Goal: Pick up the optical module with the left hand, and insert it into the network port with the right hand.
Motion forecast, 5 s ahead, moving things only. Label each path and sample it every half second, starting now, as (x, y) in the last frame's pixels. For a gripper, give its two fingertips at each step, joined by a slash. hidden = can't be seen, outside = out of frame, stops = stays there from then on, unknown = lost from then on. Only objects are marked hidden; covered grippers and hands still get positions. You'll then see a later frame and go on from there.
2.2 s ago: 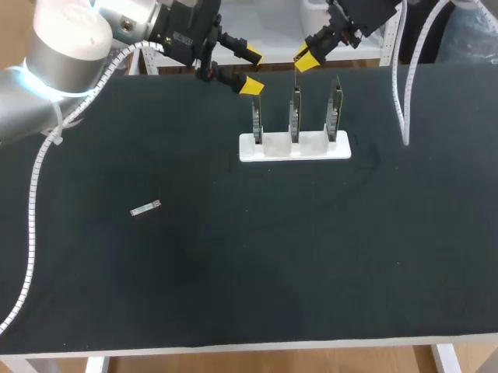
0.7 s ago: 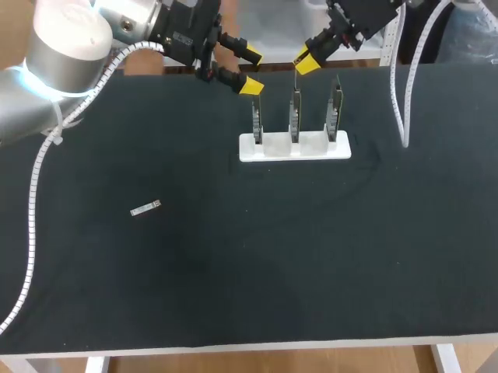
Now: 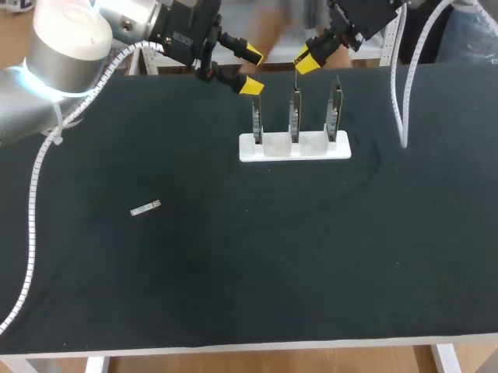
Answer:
silver optical module: (298, 75) (298, 76) (297, 77) (297, 77) (297, 78) (297, 79) (297, 80) (297, 80) (296, 81) (296, 84) (296, 87)
robot's right gripper: (298, 68)/(297, 65) (296, 69)/(295, 66) (297, 70)/(296, 66) (298, 69)/(297, 66) (297, 69)/(296, 66) (298, 71)/(297, 68) (297, 72)/(296, 69) (297, 74)/(296, 70) (297, 75)/(295, 72) (297, 79)/(296, 76) (298, 82)/(297, 79)

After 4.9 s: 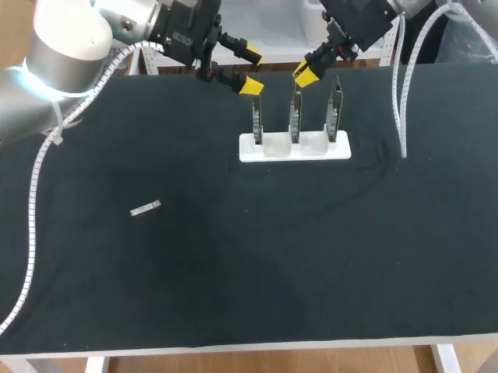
robot's right gripper: (298, 82)/(297, 79) (299, 85)/(295, 74) (301, 79)/(293, 57) (305, 72)/(297, 50) (308, 71)/(300, 51) (306, 64)/(304, 59) (298, 63)/(298, 62) (295, 65)/(294, 65) (293, 68)/(293, 68) (292, 72)/(292, 72) (293, 77)/(293, 77)

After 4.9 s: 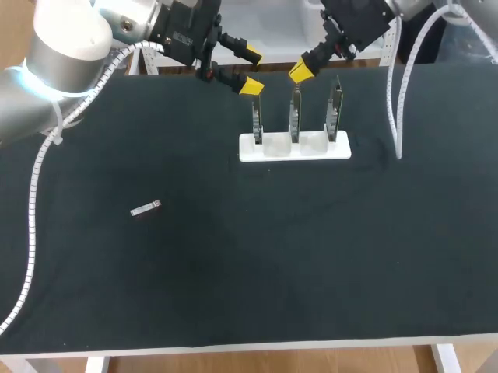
robot's right gripper: (293, 77)/(293, 77) (294, 79)/(294, 79) (293, 81)/(293, 80) (295, 82)/(295, 82) (294, 81)/(294, 80) (294, 68)/(294, 67) (311, 53)/(311, 53) (345, 42)/(345, 42) (368, 52)/(368, 52) (378, 63)/(378, 63) (381, 65)/(381, 65)

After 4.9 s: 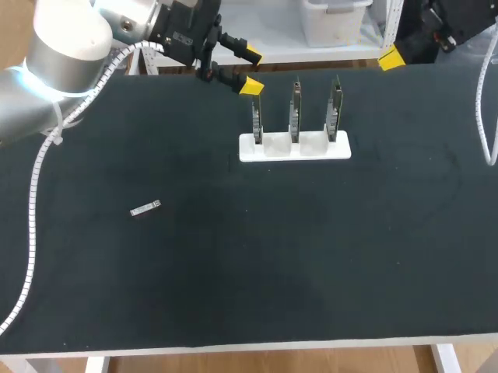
robot's left gripper: (260, 61)/(260, 88) (260, 61)/(260, 88) (260, 61)/(260, 88) (260, 61)/(260, 88) (260, 61)/(260, 88) (260, 61)/(260, 88) (248, 59)/(252, 85) (205, 81)/(213, 105) (188, 89)/(200, 115) (183, 101)/(198, 126) (143, 152)/(162, 177)
robot's right gripper: (381, 65)/(380, 65) (379, 66)/(379, 66) (379, 66)/(379, 66) (377, 65)/(377, 65) (379, 72)/(373, 58) stops

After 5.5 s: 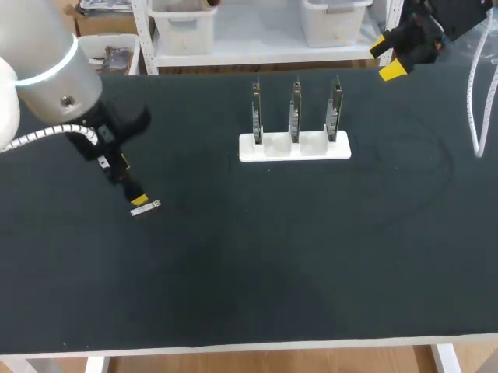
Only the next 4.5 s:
silver optical module: (146, 207) (146, 207) (146, 207) (146, 207) (146, 207) (146, 207) (146, 207) (150, 202) (153, 197) (155, 194)
robot's left gripper: (124, 169)/(140, 200) (122, 179)/(138, 208) (129, 193)/(144, 224) (129, 199)/(146, 229) (131, 199)/(147, 230) (133, 200)/(149, 230) (133, 200)/(149, 230) (136, 209)/(143, 223) (139, 214)/(141, 218) (142, 179)/(145, 182)

